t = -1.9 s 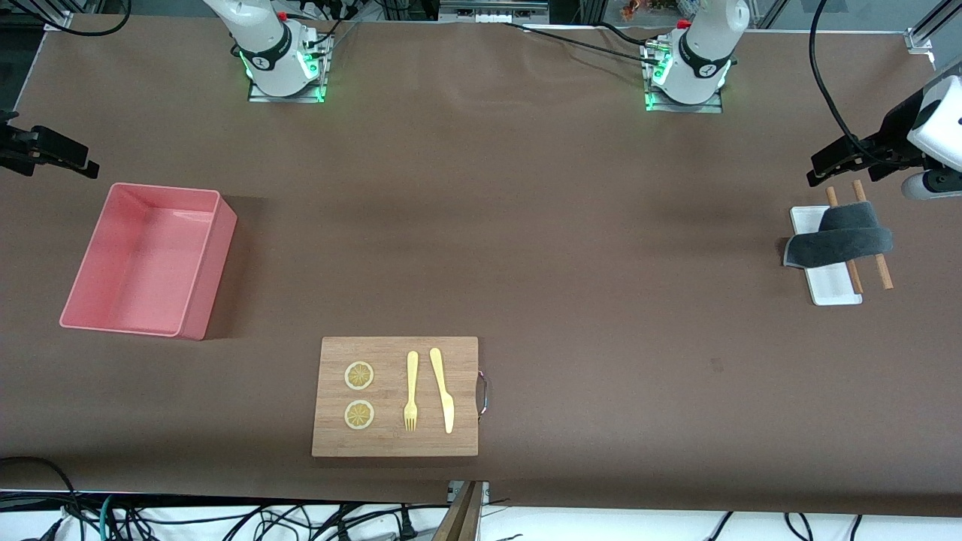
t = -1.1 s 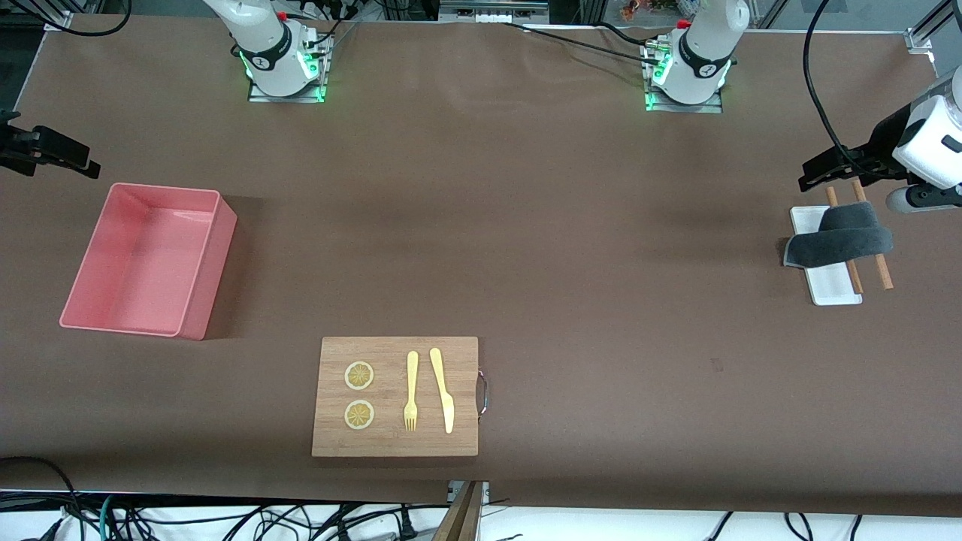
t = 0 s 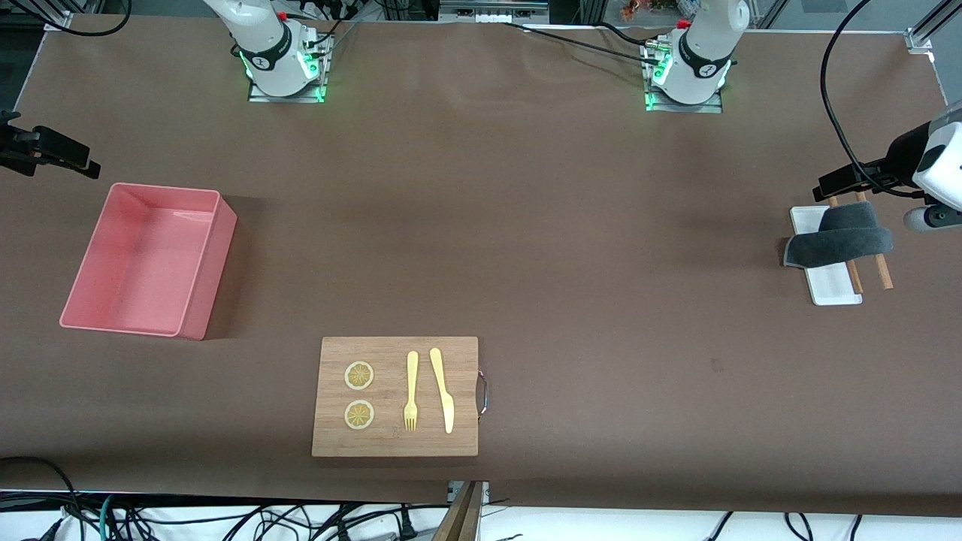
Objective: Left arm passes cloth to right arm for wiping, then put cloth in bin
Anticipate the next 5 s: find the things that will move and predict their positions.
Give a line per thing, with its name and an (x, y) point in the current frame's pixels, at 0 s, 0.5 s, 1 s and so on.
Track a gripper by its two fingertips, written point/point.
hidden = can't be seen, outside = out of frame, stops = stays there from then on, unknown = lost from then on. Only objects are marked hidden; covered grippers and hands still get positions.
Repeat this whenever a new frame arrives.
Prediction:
robot's left gripper: (816, 195)/(869, 187) (829, 206)/(882, 198) (870, 239)/(918, 236) (866, 241)/(906, 241) (857, 238)/(886, 237) (860, 236)/(884, 236) (862, 234)/(889, 235) (867, 235)/(881, 236) (872, 235)/(882, 236) (878, 236)/(878, 236) (890, 235)/(891, 235)

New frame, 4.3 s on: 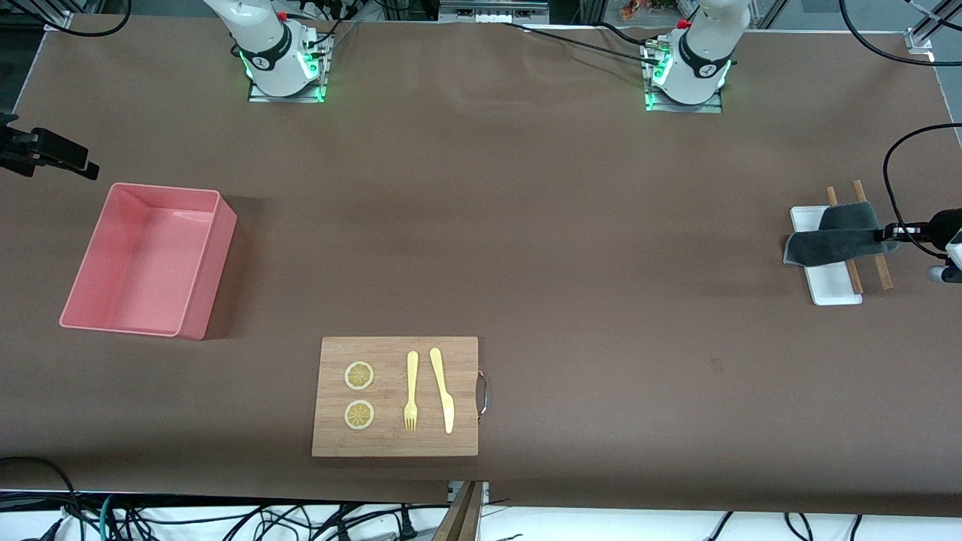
dark grey cloth: (840, 237) (842, 237) (862, 243) (801, 246) (700, 236) (596, 218) (533, 213) (478, 211) (442, 206) stops
robot's left gripper: (876, 235)/(879, 236) (879, 237)/(880, 237) (898, 235)/(899, 235) (845, 236)/(846, 236) (728, 229)/(728, 229) (617, 197)/(618, 197) (562, 202)/(563, 202) (483, 189)/(483, 189) (439, 188)/(439, 187) stops
robot's right gripper: (35, 171)/(94, 174) (35, 172)/(94, 175) (65, 189)/(121, 190) (98, 202)/(153, 200) (155, 205)/(205, 218) (240, 216)/(278, 243) (340, 230)/(361, 271) (397, 228)/(411, 272) (430, 214)/(444, 257) (423, 206)/(440, 248) (427, 200)/(442, 236)

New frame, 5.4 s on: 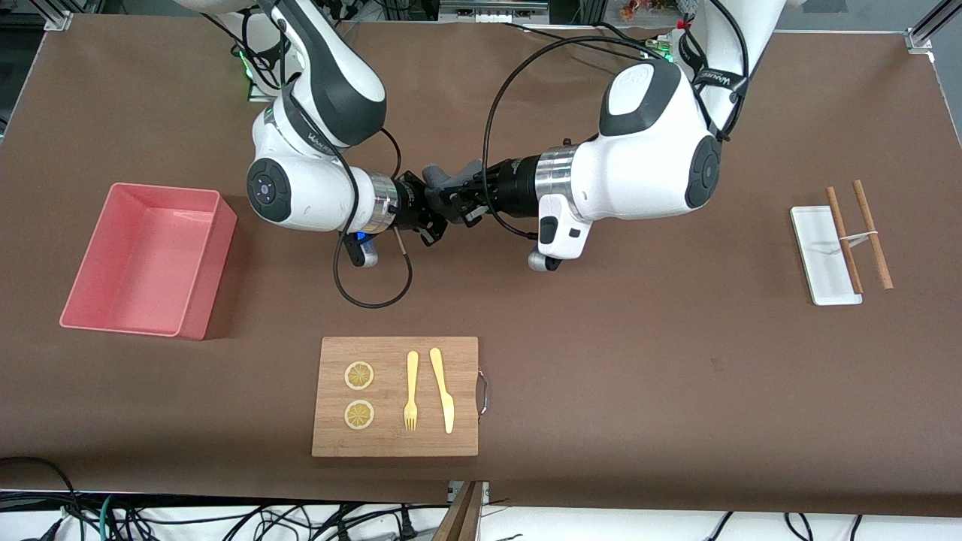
dark grey cloth: (446, 197) (446, 214) (446, 232) (448, 247) (466, 238) (441, 245) (376, 249) (321, 254) (365, 248) (413, 243) (418, 248)
robot's left gripper: (443, 194)/(444, 193) (441, 200)/(450, 191) (477, 236)/(501, 203) (544, 243)/(572, 203) (612, 250)/(646, 214) (710, 194)/(758, 173) (760, 166)/(822, 166) (772, 204)/(833, 208) (775, 205)/(836, 209) (778, 207)/(839, 210) (805, 206)/(868, 209)
robot's right gripper: (446, 209)/(450, 216) (448, 213)/(449, 214) (446, 216)/(447, 218) (439, 226)/(440, 227) (456, 222)/(457, 223) (410, 234)/(411, 235) (343, 237)/(344, 238) (288, 242)/(289, 242) (364, 240)/(365, 240) (428, 238)/(429, 238) (455, 245)/(455, 246)

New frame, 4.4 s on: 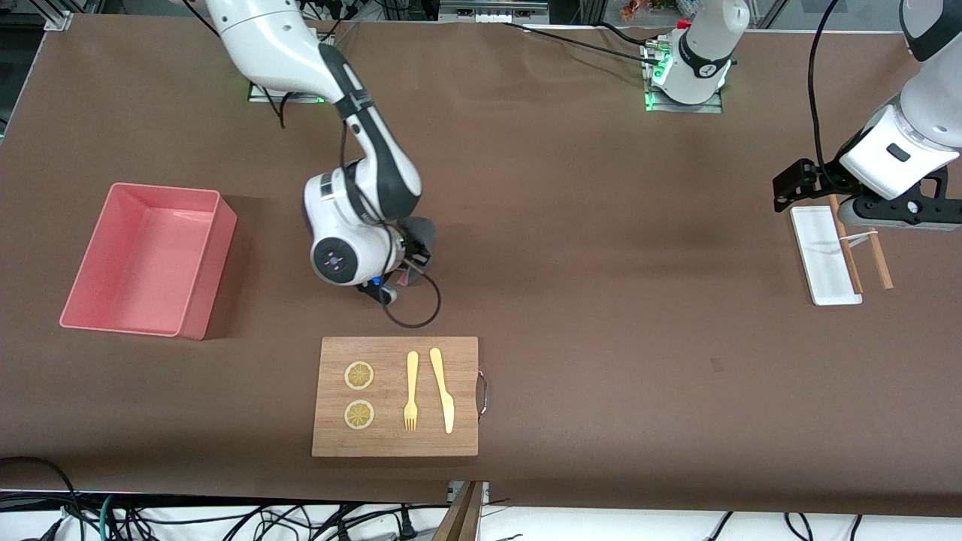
dark grey cloth: (412, 242) (417, 247) (423, 253) (375, 252) (314, 251) (249, 244) (179, 232) (118, 222) (140, 233) (162, 244) (174, 249)
robot's left gripper: (778, 206)/(839, 210) (795, 208)/(857, 211) (808, 207)/(871, 209) (803, 215)/(865, 218) stops
robot's right gripper: (415, 240)/(416, 241) (456, 243)/(457, 244) (416, 250)/(417, 251) (335, 255)/(336, 256) (282, 256)/(283, 256) (220, 214)/(221, 214) (116, 190)/(119, 190) (83, 215)/(85, 215) (104, 237)/(106, 237) (92, 253)/(125, 249) (48, 247)/(101, 239)

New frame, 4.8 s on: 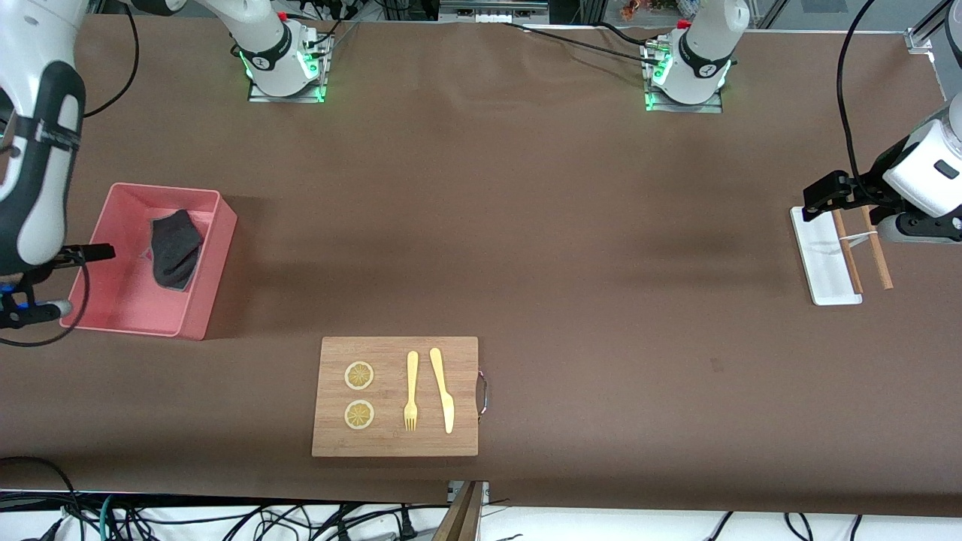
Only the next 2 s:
robot's right gripper: (60, 258)/(110, 251) (50, 238)/(107, 234) (76, 195)/(131, 196) (38, 156)/(95, 160) (42, 138)/(107, 139)

